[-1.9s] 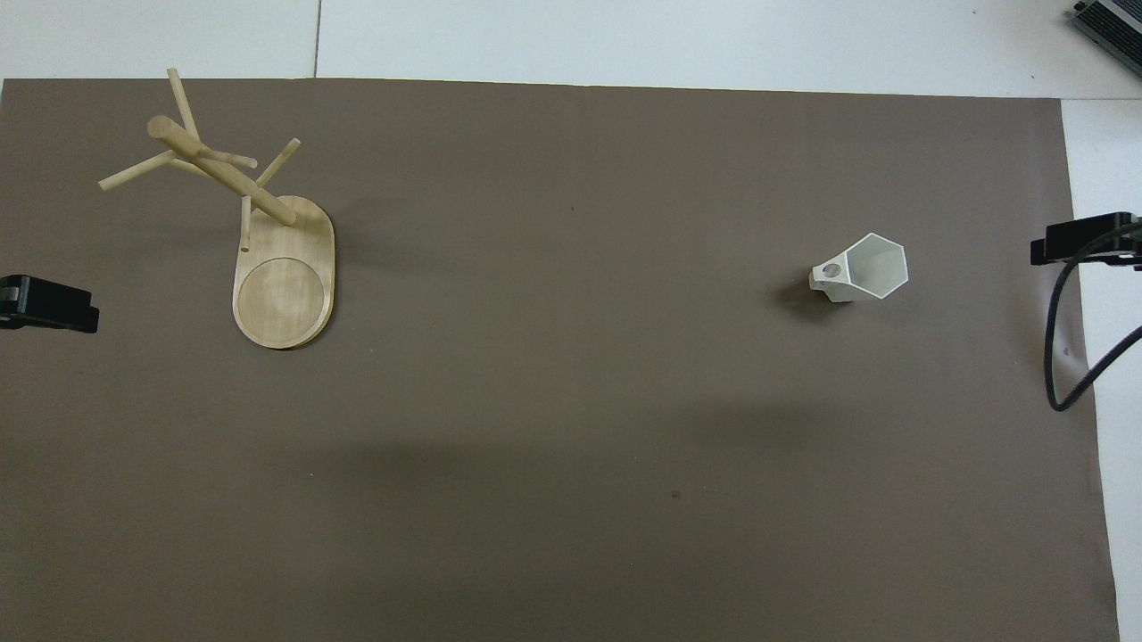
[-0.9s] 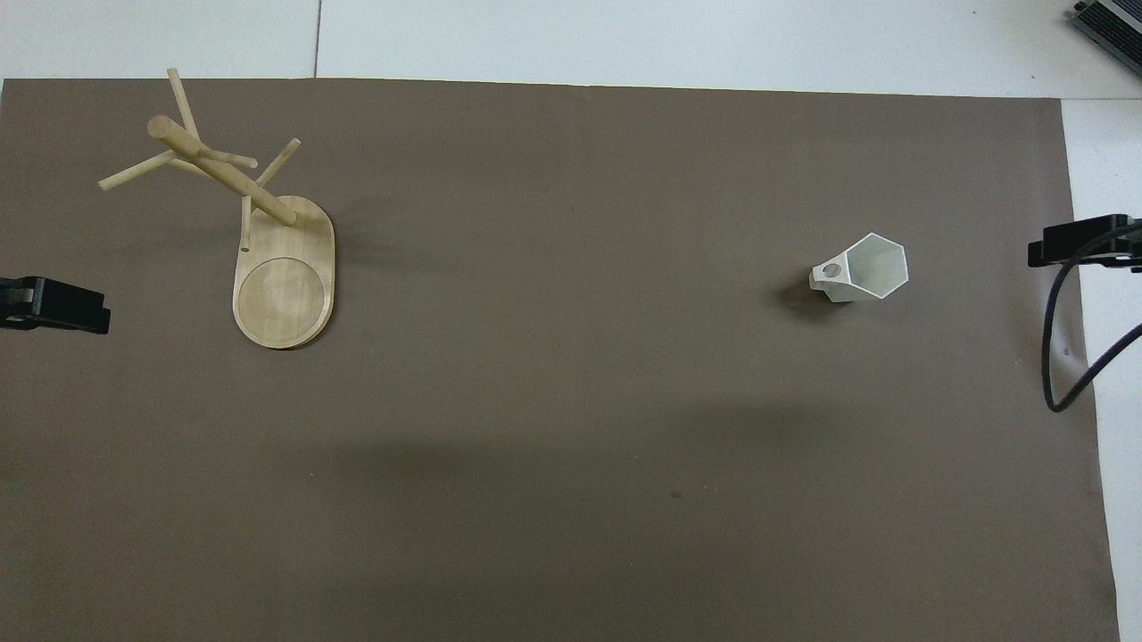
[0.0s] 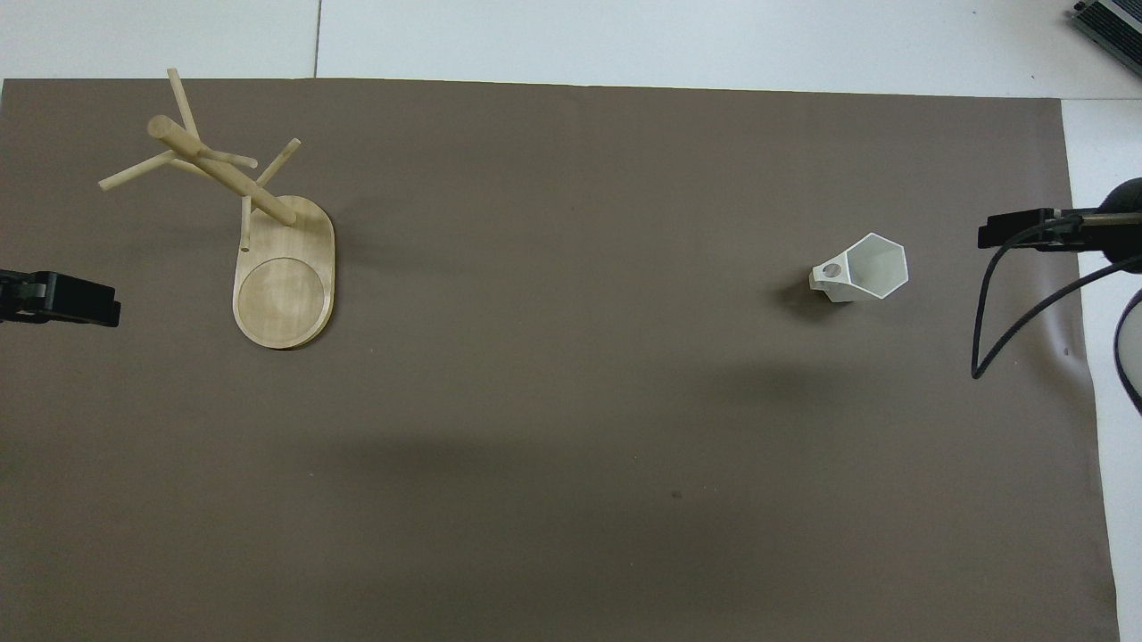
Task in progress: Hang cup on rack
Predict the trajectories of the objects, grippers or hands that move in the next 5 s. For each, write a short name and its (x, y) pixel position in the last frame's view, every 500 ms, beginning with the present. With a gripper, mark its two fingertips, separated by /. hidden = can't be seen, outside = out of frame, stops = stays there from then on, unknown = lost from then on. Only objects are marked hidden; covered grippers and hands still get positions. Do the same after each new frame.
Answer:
white hexagonal cup: (864, 269) (864, 269) (864, 269) (864, 269) (864, 269) (864, 269) (865, 266) (852, 272) (826, 261) (724, 267) (622, 290)
robot's left gripper: (113, 312)/(7, 310) (119, 314)/(13, 311) (120, 320)/(15, 318) (122, 323)/(17, 320) (122, 323)/(17, 320) (121, 323)/(17, 320) (121, 323)/(17, 320) (121, 323)/(16, 320) (118, 323)/(13, 321) (138, 328)/(42, 322) (202, 347)/(126, 311)
robot's right gripper: (1077, 239)/(989, 235) (1025, 222)/(945, 220) (974, 243)/(902, 243) (948, 256)/(881, 259) (934, 252)/(873, 255) (921, 256)/(876, 258) (899, 261)/(891, 262) (888, 267)/(886, 267) (870, 248)/(867, 248) (764, 258)/(762, 258) (649, 283)/(647, 283)

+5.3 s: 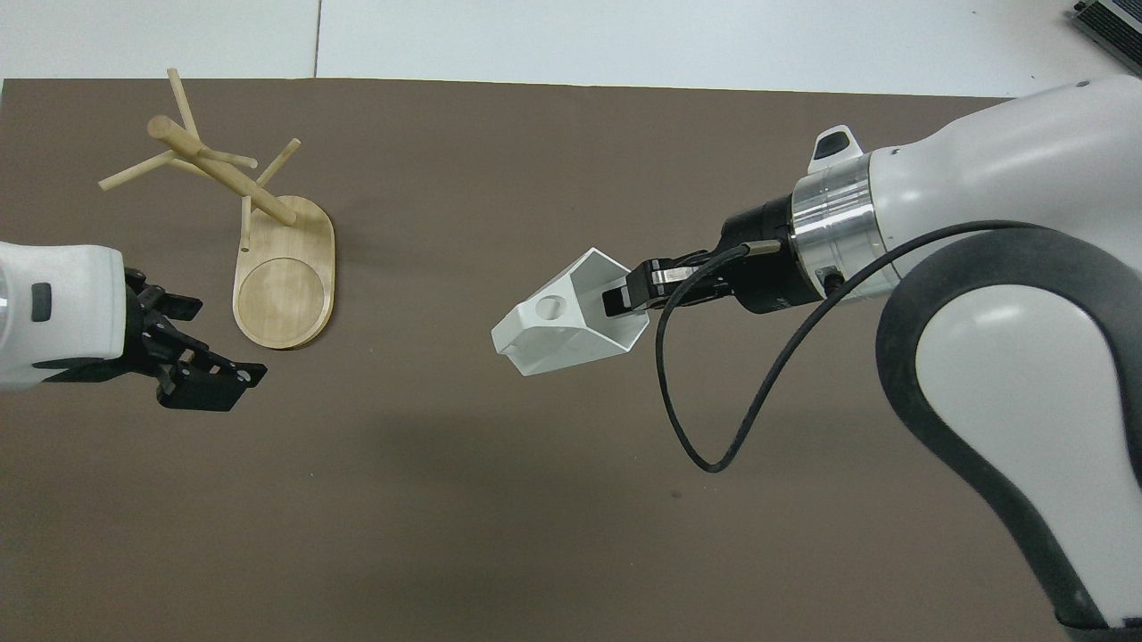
white hexagonal cup: (573, 316) (489, 297) (439, 288) (423, 287) (418, 293) (418, 309) stops
robot's left gripper: (254, 368)/(194, 310) (364, 393)/(316, 326) (407, 426)/(368, 349) (406, 420)/(371, 338) (398, 406)/(371, 322) (403, 383)/(379, 299) (410, 392)/(389, 306) (409, 393)/(389, 307) (405, 393)/(386, 306) (409, 389)/(389, 305) (407, 373)/(392, 311)
robot's right gripper: (611, 304)/(609, 304) (527, 291)/(525, 291) (483, 288)/(480, 288) (473, 287)/(470, 286) (469, 300)/(466, 299) (469, 311)/(466, 310) stops

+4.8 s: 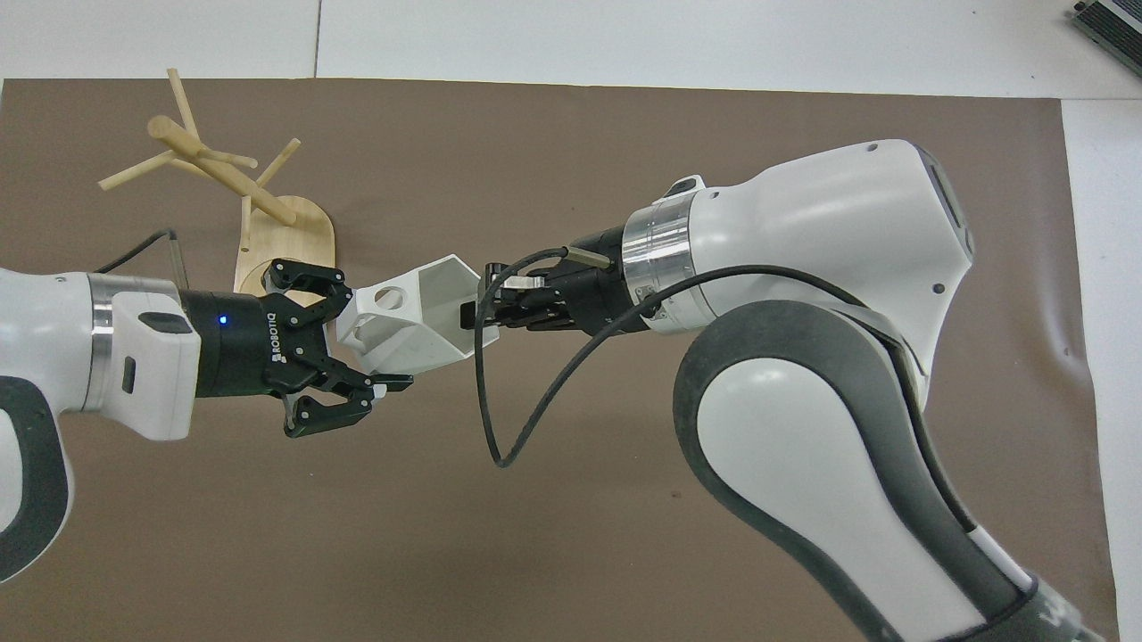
white hexagonal cup: (419, 317) (419, 317) (432, 323) (418, 320) (383, 308) (354, 285) (342, 242) (314, 202) (290, 186) (276, 184) (264, 181)
robot's left gripper: (407, 373)/(392, 311) (407, 373)/(392, 312) (419, 382)/(404, 320) (409, 379)/(393, 319) (376, 364)/(348, 316) (353, 344)/(314, 308) (355, 310)/(312, 281) (328, 254)/(281, 232) (317, 238)/(269, 227) (308, 233)/(261, 235) (310, 227)/(267, 237)
robot's right gripper: (471, 318)/(468, 317) (471, 318)/(468, 317) (491, 308)/(451, 298) (529, 291)/(456, 268) (685, 216)/(610, 204) (913, 207)/(830, 210) (981, 208)/(886, 221) (1027, 215)/(932, 228) (1084, 234)/(988, 241) (1103, 246)/(1010, 244) (1112, 245)/(1015, 242)

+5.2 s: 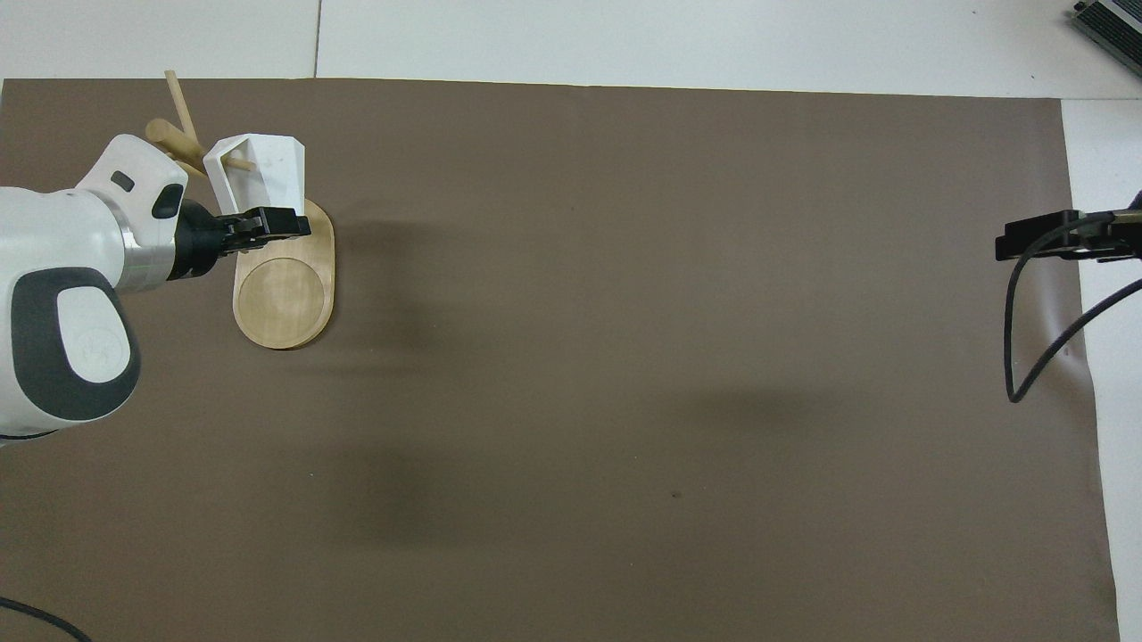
robot's left gripper: (306, 224)/(264, 236) (303, 219)/(264, 234) (305, 219)/(257, 237) (279, 230)/(213, 239) (235, 286)/(155, 286) (171, 335)/(72, 328) (156, 313)/(49, 302) (162, 307)/(58, 297) (165, 309)/(62, 299) (162, 309)/(59, 301) (131, 292)/(29, 289)

